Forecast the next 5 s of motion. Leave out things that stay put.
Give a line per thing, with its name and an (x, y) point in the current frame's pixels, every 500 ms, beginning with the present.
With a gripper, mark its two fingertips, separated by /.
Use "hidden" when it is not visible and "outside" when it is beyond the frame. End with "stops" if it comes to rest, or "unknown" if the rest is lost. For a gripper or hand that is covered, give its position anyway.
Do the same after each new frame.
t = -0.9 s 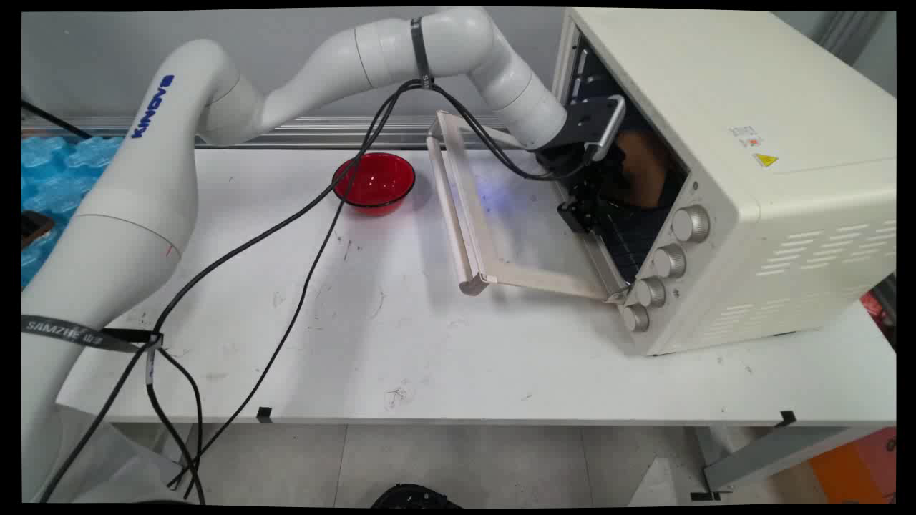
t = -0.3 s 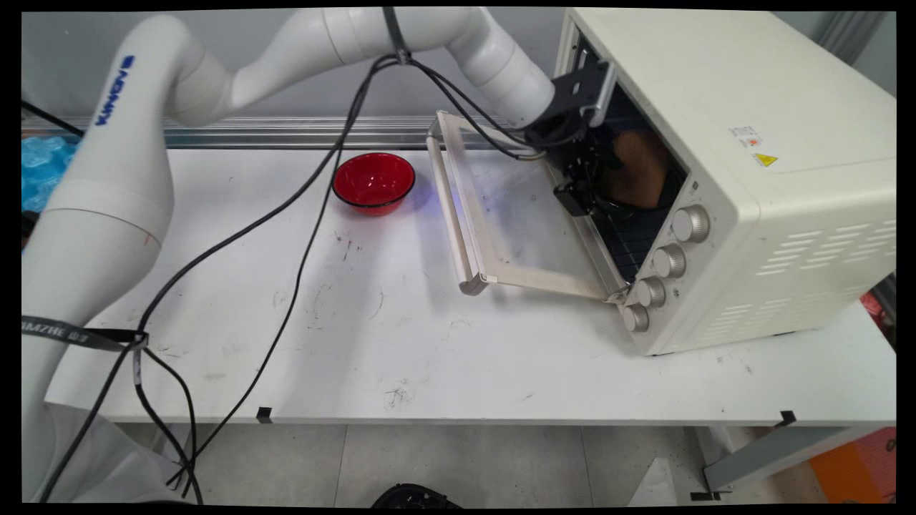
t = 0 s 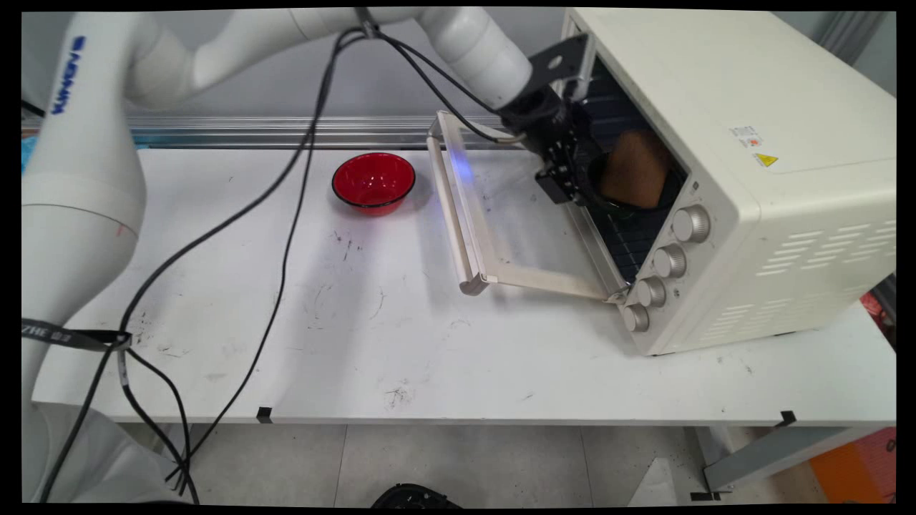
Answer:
black robot gripper: (580, 205)/(601, 156) (539, 184)/(550, 138) (492, 169)/(494, 122) (433, 184)/(431, 138) (400, 203)/(396, 164) (396, 214)/(394, 202) (413, 221)/(413, 212) (430, 228)/(433, 220) (443, 229)/(446, 222) (452, 220)/(455, 212) (464, 203)/(466, 195)

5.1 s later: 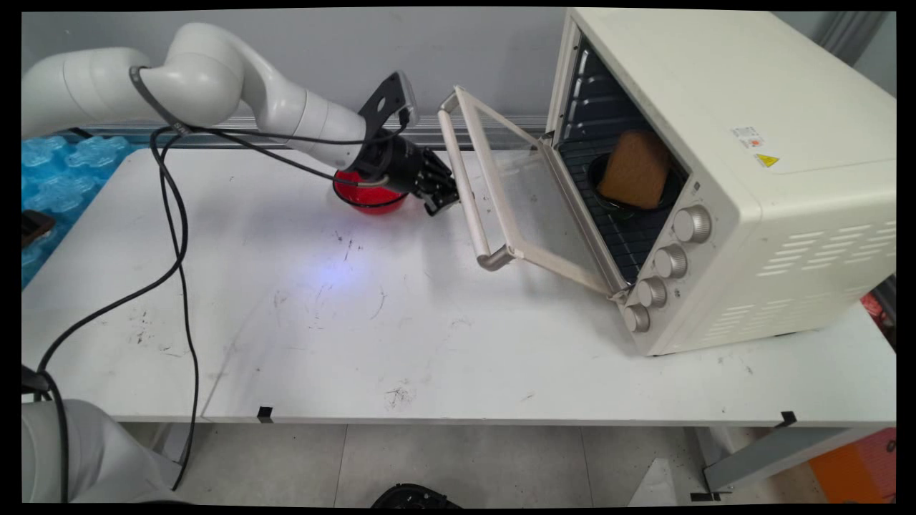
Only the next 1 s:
oven door with glass window: (524, 193) (537, 181) (557, 168)
black robot gripper: (465, 200)/(468, 193) (484, 181)/(487, 174) (510, 161)/(513, 154)

